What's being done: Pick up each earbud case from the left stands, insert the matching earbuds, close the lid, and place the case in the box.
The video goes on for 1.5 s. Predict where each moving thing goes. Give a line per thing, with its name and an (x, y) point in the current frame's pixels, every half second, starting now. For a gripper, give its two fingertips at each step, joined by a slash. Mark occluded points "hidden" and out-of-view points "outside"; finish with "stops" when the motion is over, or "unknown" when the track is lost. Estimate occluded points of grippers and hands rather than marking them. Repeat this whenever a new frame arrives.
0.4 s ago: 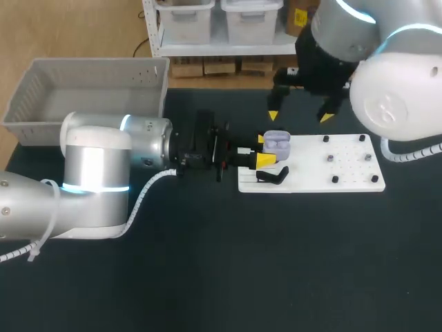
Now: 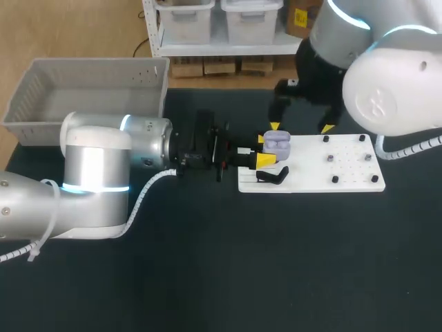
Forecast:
purple earbud case: (276, 146) (275, 148) (257, 135) (207, 103)
robot's left gripper: (275, 147)/(275, 156) (275, 147)/(275, 156) (258, 134)/(259, 143) (188, 93)/(191, 103)
robot's right gripper: (277, 129)/(319, 131) (278, 128)/(322, 128) (288, 130)/(332, 125) (302, 137)/(345, 133)

